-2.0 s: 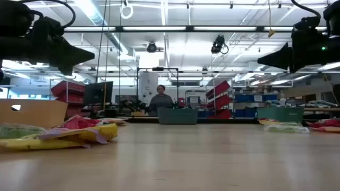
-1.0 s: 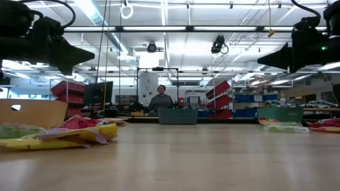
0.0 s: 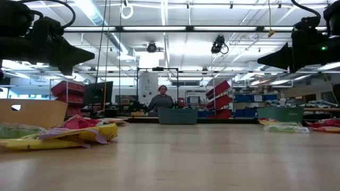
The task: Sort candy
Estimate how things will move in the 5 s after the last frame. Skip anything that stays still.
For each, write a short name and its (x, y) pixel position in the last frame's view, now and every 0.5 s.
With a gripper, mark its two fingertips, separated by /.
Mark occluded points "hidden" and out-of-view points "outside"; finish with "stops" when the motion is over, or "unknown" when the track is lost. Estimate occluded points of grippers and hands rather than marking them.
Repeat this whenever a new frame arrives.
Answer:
robot's left gripper: (93, 57)/(93, 57) (93, 57)/(93, 56) (94, 44)/(94, 44) (93, 47)/(93, 46) (92, 51)/(92, 50) (92, 56)/(92, 56) (91, 56)/(91, 56) (92, 46)/(92, 46) (90, 53)/(90, 53) (91, 65)/(91, 65) (91, 67)/(91, 67)
robot's right gripper: (258, 62)/(258, 62) (258, 55)/(258, 55) (256, 39)/(256, 39) (255, 70)/(255, 71) (268, 107)/(267, 107) (263, 119)/(260, 117) (264, 125)/(262, 125) (234, 101)/(234, 101) (248, 106)/(244, 107) (253, 115)/(248, 116) (260, 124)/(255, 125)

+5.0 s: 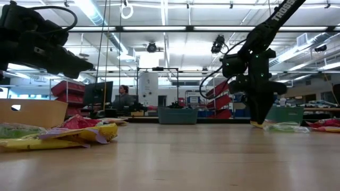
yellow candy packet: (263, 125) (257, 121) (222, 125) (221, 125) (221, 125) (221, 125) (220, 125) (217, 125) (214, 126) (212, 126) (208, 126)
red candy packet: (264, 121) (262, 122) (257, 123) stops
robot's left gripper: (91, 67)/(91, 67) (92, 68)/(92, 68) (93, 68)/(93, 68) (93, 71)/(92, 71) (93, 71)/(92, 71) (93, 71)/(92, 71) (92, 71)/(92, 71) (92, 71)/(92, 71) (92, 71)/(92, 71) (92, 75)/(92, 75) (93, 78)/(92, 77)
robot's right gripper: (260, 124)/(255, 125) (243, 115)/(243, 115) (189, 72)/(189, 72) (213, 100)/(217, 101) (214, 112)/(224, 113) (216, 120)/(227, 120) (217, 123)/(225, 124) (220, 123)/(221, 124) (211, 115)/(213, 116) (205, 129)/(209, 130) (203, 125)/(203, 125)

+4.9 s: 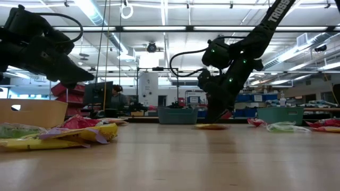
yellow candy packet: (211, 126) (198, 126) (191, 125) (191, 125) (189, 124) (178, 109) (179, 102) (180, 95) (181, 103) hidden (183, 117)
robot's right gripper: (205, 126)/(205, 126) (180, 96)/(180, 96) (191, 94)/(191, 95) (191, 121)/(194, 120) (191, 128)/(194, 126) (175, 97)/(176, 97) (181, 92)/(182, 92) (181, 95)/(181, 95) (181, 97)/(184, 98) (188, 101)/(190, 101) (196, 112)/(196, 112)

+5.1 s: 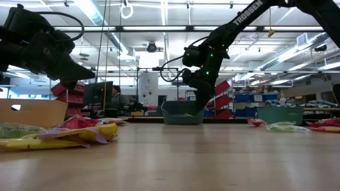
yellow candy packet with purple edge: (105, 124) (105, 124) (105, 124) (105, 124) (106, 123) (110, 119) (122, 107) (137, 88) (145, 72) (150, 62) (154, 61)
robot's left gripper: (93, 77)/(93, 76) (95, 76)/(95, 76) (103, 87)/(103, 86) (108, 106)/(111, 108) (105, 123)/(109, 128) (109, 118)/(109, 118) (118, 106)/(118, 106) (132, 78)/(132, 78) (137, 67)/(137, 67) (142, 58)/(142, 57) (143, 58)/(142, 55)
robot's right gripper: (196, 113)/(196, 113) (188, 89)/(189, 90) (186, 70)/(188, 71) (191, 81)/(192, 82) (189, 81)/(191, 81) (190, 81)/(191, 82) (180, 74)/(182, 76) (161, 64)/(162, 68) (157, 51)/(157, 58) (157, 51)/(156, 55) (159, 58)/(159, 59)

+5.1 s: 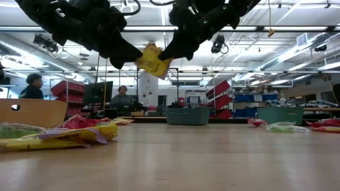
yellow candy packet with purple edge: (154, 61) (176, 81) (179, 94) (182, 107) (184, 114) hidden hidden hidden hidden hidden hidden
yellow-orange candy packet: (121, 121) (121, 121) (121, 121) (121, 121) (121, 121) (121, 121) (122, 122) (125, 117) (131, 93) (136, 69) (139, 53)
robot's left gripper: (144, 60)/(142, 56) (136, 63)/(136, 60) (131, 73)/(131, 73) (129, 76)/(129, 76) (124, 84)/(126, 82) (119, 103)/(124, 102) (118, 117)/(126, 119) (123, 124)/(126, 126) (132, 110)/(132, 110) (141, 68)/(141, 67) (142, 53)/(141, 52)
robot's right gripper: (161, 60)/(161, 60) (180, 78)/(180, 78) (180, 104)/(180, 104) (182, 109)/(183, 110) (176, 92)/(182, 96) (172, 72)/(176, 75) (172, 72)/(176, 75) (171, 72)/(175, 75) (175, 67)/(175, 71) (169, 68)/(164, 67) (153, 53)/(150, 51)

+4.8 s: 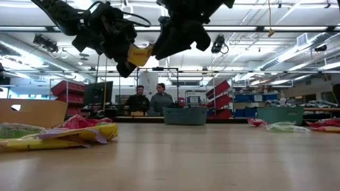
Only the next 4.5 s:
yellow-orange candy packet: (140, 55) (137, 51) (135, 47) (138, 52) (143, 58) (166, 79) hidden hidden hidden hidden
robot's left gripper: (142, 54)/(142, 53) (142, 53)/(141, 51) (138, 47)/(137, 45) (138, 46)/(137, 44) (148, 56)/(144, 48) (140, 57)/(139, 53) (135, 70)/(134, 67) (134, 72)/(133, 68) (132, 74)/(131, 71) (129, 76)/(128, 74)
robot's right gripper: (157, 57)/(152, 54) (151, 51)/(151, 51) (151, 49)/(146, 43) (144, 41)/(143, 40) (151, 50)/(151, 50) (170, 72)/(170, 72) (186, 97)/(186, 97) (187, 102)/(188, 99) (191, 102)/(192, 102) (187, 73)/(187, 73)

